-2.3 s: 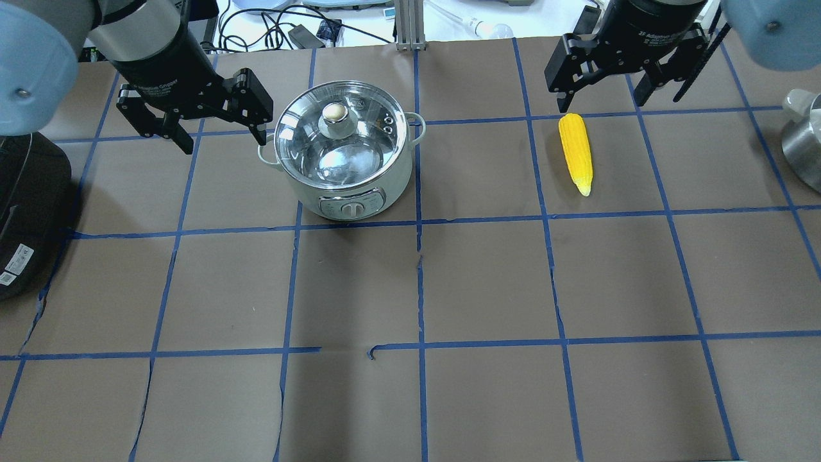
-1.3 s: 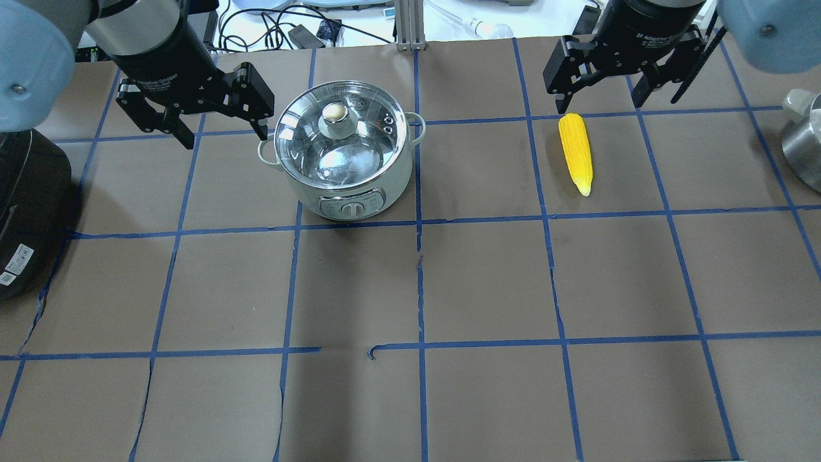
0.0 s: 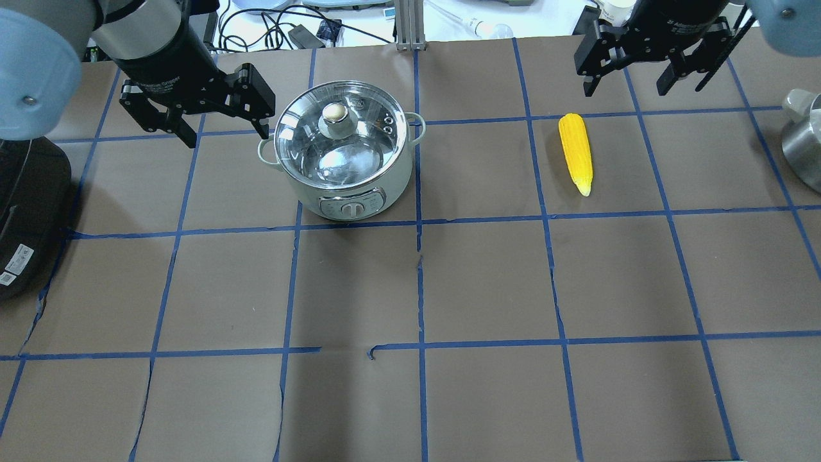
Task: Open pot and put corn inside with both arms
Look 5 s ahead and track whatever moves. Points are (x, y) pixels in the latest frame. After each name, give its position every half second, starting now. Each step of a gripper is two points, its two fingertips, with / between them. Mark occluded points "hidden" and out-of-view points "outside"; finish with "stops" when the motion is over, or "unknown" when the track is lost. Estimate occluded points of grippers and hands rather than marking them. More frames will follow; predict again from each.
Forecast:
glass pot lid: (341, 133) (341, 133) (341, 133) (341, 133) (341, 133) (340, 132) (329, 127) (228, 127) (158, 165) (161, 195) (179, 217)
yellow corn cob: (576, 153) (576, 153) (576, 153) (576, 153) (576, 153) (576, 153) (576, 152) (581, 145) (540, 124) (452, 118) (361, 120)
robot's left gripper: (197, 142)/(263, 133) (197, 144)/(263, 135) (228, 140)/(286, 131) (283, 110)/(332, 97) (311, 111)/(360, 104) (315, 120)/(349, 120) (314, 110)/(341, 109) (211, 98)/(239, 97) (130, 152)/(154, 153) (144, 197)/(167, 198) (155, 201)/(183, 204)
robot's right gripper: (589, 90)/(657, 89) (591, 82)/(652, 81) (580, 91)/(634, 89) (568, 110)/(616, 108) (559, 132)/(604, 131) (556, 137)/(599, 135) (555, 142)/(595, 138) (571, 139)/(589, 136) (533, 102)/(549, 100) (431, 90)/(449, 89) (354, 97)/(372, 96)

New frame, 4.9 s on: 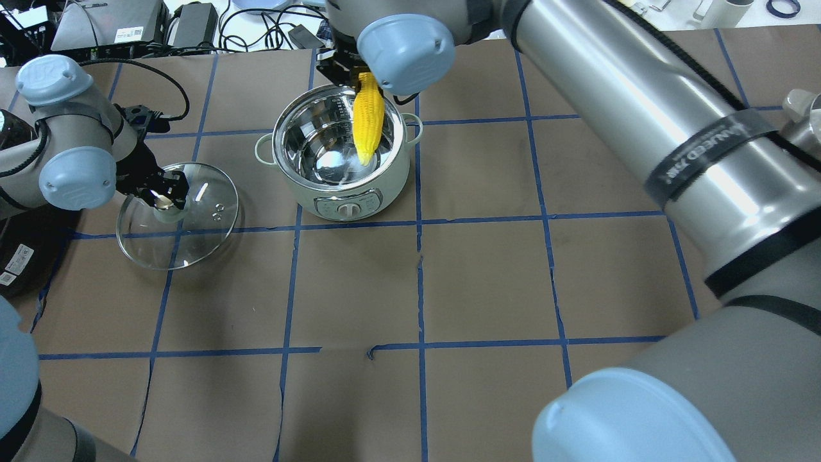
yellow corn cob: (368, 118) (336, 136) (336, 147) (340, 150) (344, 149) stops
robot's left gripper: (156, 202)/(181, 204) (139, 183)/(184, 188) (131, 132)/(183, 136) (137, 120)/(202, 124) (137, 122)/(204, 126) (160, 118)/(225, 111) (174, 120)/(239, 113) (175, 116)/(241, 109) stops
robot's right gripper: (361, 94)/(380, 93) (329, 113)/(346, 113) (333, 130)/(349, 129) (331, 133)/(353, 132) (316, 118)/(364, 114) (371, 85)/(422, 79) (485, 79)/(543, 69) (537, 102)/(601, 87) (549, 111)/(613, 96) (554, 116)/(619, 104) (556, 116)/(621, 105)

